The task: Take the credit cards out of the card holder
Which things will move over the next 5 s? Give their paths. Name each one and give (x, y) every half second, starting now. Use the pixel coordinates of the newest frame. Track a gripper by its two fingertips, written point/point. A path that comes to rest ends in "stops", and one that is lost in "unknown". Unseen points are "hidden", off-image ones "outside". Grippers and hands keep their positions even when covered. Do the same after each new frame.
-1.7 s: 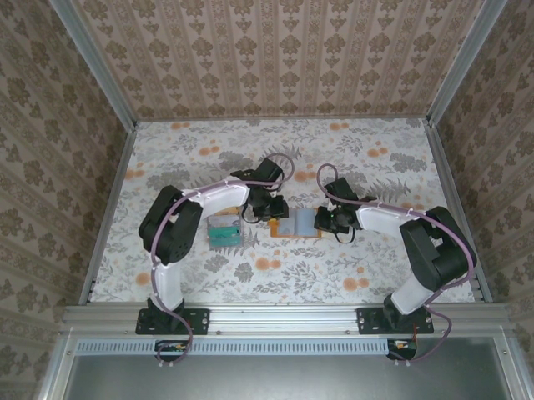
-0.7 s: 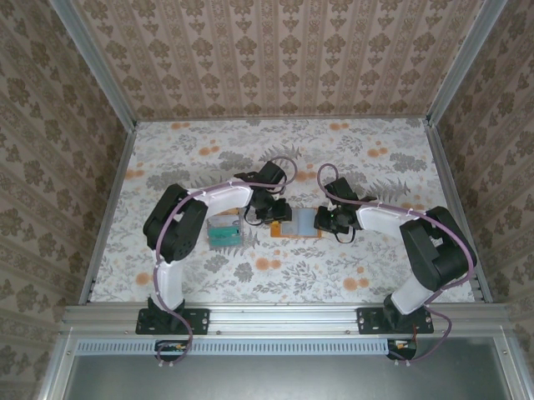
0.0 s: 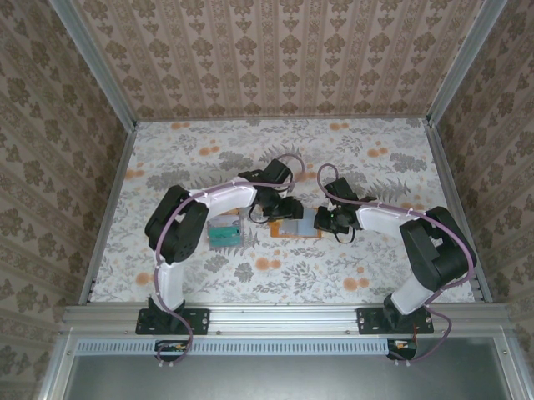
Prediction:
robot's left gripper: (286, 220)/(299, 218) (301, 217)/(313, 217) (298, 216)/(309, 216) (277, 215)/(280, 215) (278, 218)/(281, 218) stops
robot's right gripper: (317, 225)/(321, 226) (318, 224)/(323, 225) (322, 217)/(328, 218) (301, 218)/(305, 219) (295, 220)/(299, 222) (295, 221)/(299, 222) (295, 223)/(296, 223) (300, 222)/(301, 222) (312, 217)/(312, 218) (302, 217)/(305, 218) (299, 220)/(302, 221)

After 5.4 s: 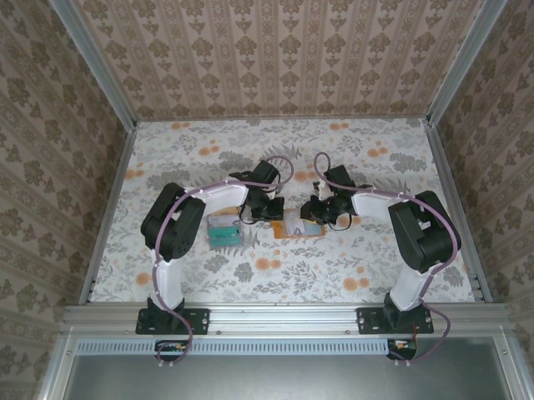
orange card holder: (299, 223) (299, 223) (299, 223) (299, 223) (299, 223) (299, 223) (295, 222) (287, 219) stops
white patterned credit card: (295, 222) (295, 222) (295, 222) (294, 222) (294, 222) (301, 222) (308, 217) (296, 196) (261, 193) (237, 207) (223, 218)
robot's left gripper: (279, 220)/(279, 220) (279, 220)/(279, 220) (279, 220)/(279, 220) (280, 220)/(280, 220) (280, 220)/(280, 220) (280, 220)/(280, 220) (278, 219)/(279, 219) (247, 179)/(267, 173) (205, 186)/(231, 175) (161, 204)/(187, 187) (155, 214)/(181, 196)
robot's right gripper: (300, 217)/(304, 219) (299, 220)/(304, 221) (301, 219)/(305, 221) (297, 221)/(301, 222) (300, 222)/(301, 222) (308, 220)/(309, 221) (313, 214)/(314, 214) (301, 188)/(302, 188) (268, 192)/(268, 192) (231, 209)/(232, 208) (230, 216)/(230, 215)

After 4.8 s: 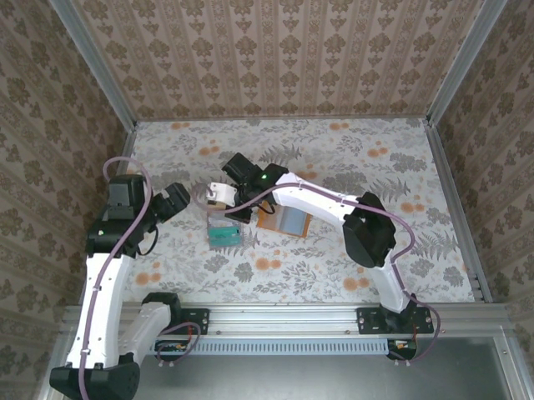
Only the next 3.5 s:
robot's left gripper: (155, 212)/(182, 194) (154, 214)/(181, 196) (156, 216)/(182, 198) (156, 211)/(183, 195) (142, 206)/(172, 196) (146, 195)/(175, 189) (158, 195)/(186, 193) (158, 190)/(187, 189)
robot's right gripper: (228, 214)/(228, 213) (229, 217)/(229, 216) (228, 215)/(230, 206) (277, 169)/(288, 160) (355, 176)/(385, 179) (371, 187)/(401, 193) (361, 184)/(390, 187) (360, 182)/(389, 184)

